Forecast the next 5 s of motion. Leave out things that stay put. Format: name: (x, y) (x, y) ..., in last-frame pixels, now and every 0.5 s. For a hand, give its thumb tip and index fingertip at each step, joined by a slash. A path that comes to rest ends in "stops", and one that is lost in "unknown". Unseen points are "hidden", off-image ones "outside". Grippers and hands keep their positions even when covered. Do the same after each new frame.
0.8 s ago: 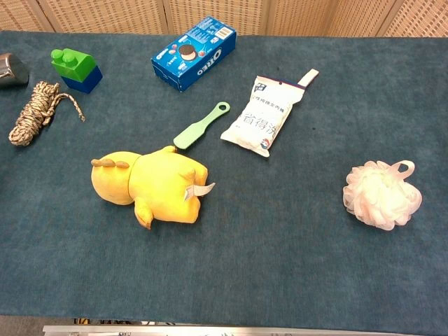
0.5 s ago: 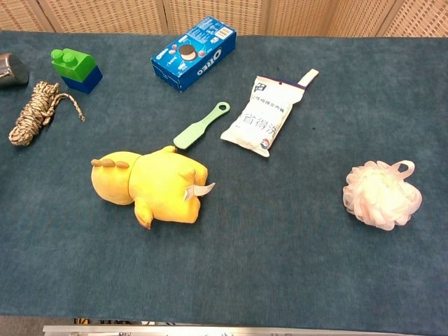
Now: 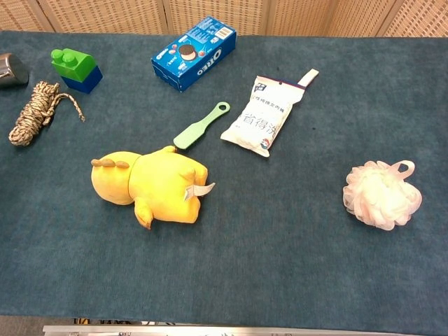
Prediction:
silver robot hand: outside (62, 114)/(90, 83) (86, 135)/(111, 102) (117, 157)/(140, 123) (135, 168)/(154, 133) (141, 171)/(157, 137) (139, 167)/(158, 131) (154, 179)/(171, 143) (146, 166)/(161, 132) (146, 162)/(164, 124) (153, 183)/(170, 139)

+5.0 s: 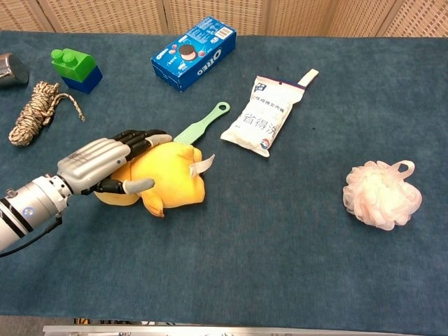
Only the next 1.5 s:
silver robot hand: (153, 183)/(170, 139) (141, 168)/(156, 128) (105, 139)/(112, 92) outside

